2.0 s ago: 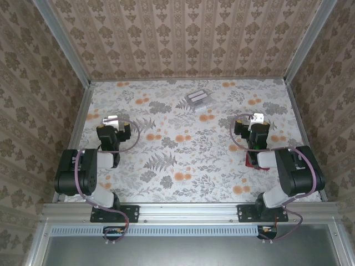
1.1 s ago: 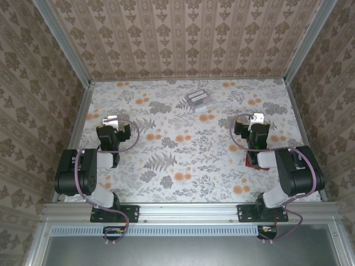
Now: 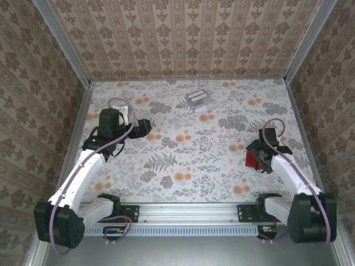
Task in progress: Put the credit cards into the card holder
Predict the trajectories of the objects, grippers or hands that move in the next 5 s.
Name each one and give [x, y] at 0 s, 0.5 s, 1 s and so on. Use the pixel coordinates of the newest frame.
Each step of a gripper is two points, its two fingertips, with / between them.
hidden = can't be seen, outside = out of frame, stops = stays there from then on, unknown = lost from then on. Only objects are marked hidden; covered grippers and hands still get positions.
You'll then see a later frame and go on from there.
red card holder: [258, 161] [223, 146] [184, 155] [184, 155] [184, 155] [184, 155] [186, 157] [184, 156] [183, 154] stops
robot's left gripper: [130, 126]/[148, 124] [126, 133]/[145, 131] [137, 141]/[153, 139] [152, 144]/[165, 143] [156, 145]/[168, 144] [170, 149]/[180, 149] [176, 157]/[180, 156] [175, 160]/[179, 159] [176, 157]/[176, 157] [177, 153]/[178, 153] [178, 153]/[178, 153]
robot's right gripper: [253, 150]/[266, 164] [212, 143]/[226, 148] [180, 162]/[192, 156] [188, 160]/[198, 157] [204, 151]/[214, 147] [202, 152]/[212, 152] [191, 155]/[198, 159] [187, 152]/[192, 154] [189, 150]/[196, 152] [180, 151]/[188, 150] [185, 149]/[187, 149]

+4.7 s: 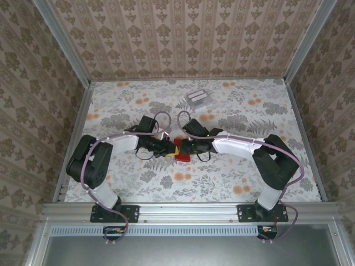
red card holder: [182, 151] [181, 155] [179, 157] [178, 157] [180, 157] stops
robot's left gripper: [177, 153]/[178, 153] [176, 156]/[176, 156] [173, 162]/[178, 159] [173, 160]/[180, 157] [177, 158]/[184, 154] [178, 156]/[181, 155] [170, 162]/[173, 161] [170, 162]/[173, 161] [168, 161]/[173, 159] [160, 158]/[164, 155] [158, 157]/[163, 154]
robot's right gripper: [183, 149]/[190, 149] [189, 152]/[190, 152] [191, 158]/[191, 158] [186, 153]/[186, 153] [186, 151]/[187, 151] [190, 149]/[191, 149] [202, 148]/[203, 148] [201, 146]/[207, 145] [184, 156]/[189, 155] [178, 160]/[187, 157] [174, 158]/[186, 154]

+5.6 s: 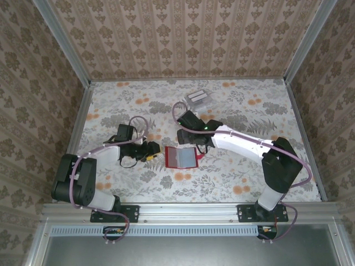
clear plastic card stand: [199, 100] [199, 100] [199, 100] [198, 101] [199, 105] [204, 120] [206, 128] [206, 129] [206, 129] [204, 130] [199, 131]
blue credit card: hidden hidden hidden hidden [199, 103] [203, 118] [206, 126] [207, 127] [207, 127] [204, 127] [198, 128]
robot's right gripper: [183, 136]/[196, 134] [196, 108]/[210, 109] [206, 101]/[214, 107] [203, 98]/[207, 102] [209, 104]/[210, 104] [214, 114]/[215, 114] [214, 120]/[218, 120] [211, 119]/[219, 119] [205, 127]/[215, 126] [201, 128]/[210, 128] [200, 124]/[202, 125]

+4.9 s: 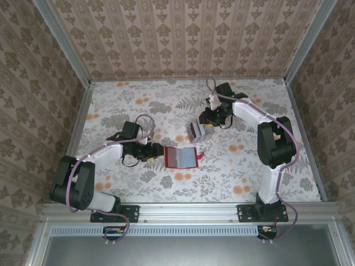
robot's right gripper: [199, 124]/[204, 125] [202, 126]/[203, 126] [201, 127]/[203, 127] [202, 127]/[202, 127] [202, 127]/[203, 127] [203, 127]/[204, 127] [204, 129]/[204, 128] [197, 128]/[204, 127] [193, 127]/[201, 126] [194, 125]/[199, 126] [194, 124]/[199, 125]

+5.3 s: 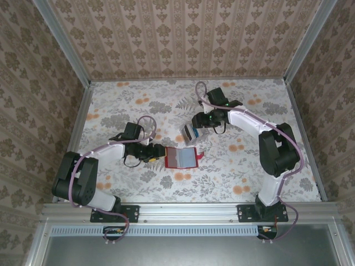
clear plastic card stand: [194, 132] [194, 132] [194, 132] [195, 132] [198, 131] [199, 131] [200, 130] [201, 130] [202, 130] [202, 130] [205, 129]
blue credit card: [195, 130] [195, 130] [195, 130] [196, 130] hidden hidden hidden hidden [202, 127] [203, 127] [206, 126]
robot's right gripper: [194, 125]/[202, 124] [190, 130]/[201, 126] [195, 129]/[206, 125] [196, 130]/[206, 124] [201, 126]/[208, 122] [205, 124]/[206, 123] [207, 123]/[207, 123] [209, 123]/[210, 123] [205, 122]/[212, 121] [204, 129]/[215, 123] [209, 125]/[217, 120]

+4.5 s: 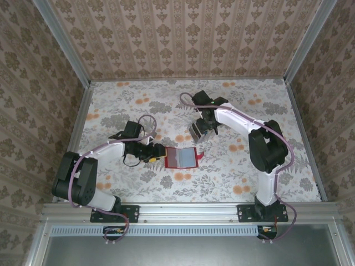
blue credit card: [203, 127] [206, 126] [207, 125] [209, 124] [210, 123] [209, 123] [209, 123] [208, 121] [208, 120] [206, 127] [203, 137]
robot's right gripper: [204, 129]/[215, 123] [208, 125]/[217, 120] [213, 122]/[214, 122] [214, 122]/[214, 122] [212, 122]/[213, 122] [212, 119]/[212, 119] [211, 121]/[212, 121] [212, 119]/[213, 119] [210, 123]/[211, 123] [210, 125]/[210, 125] [197, 153]/[197, 153]

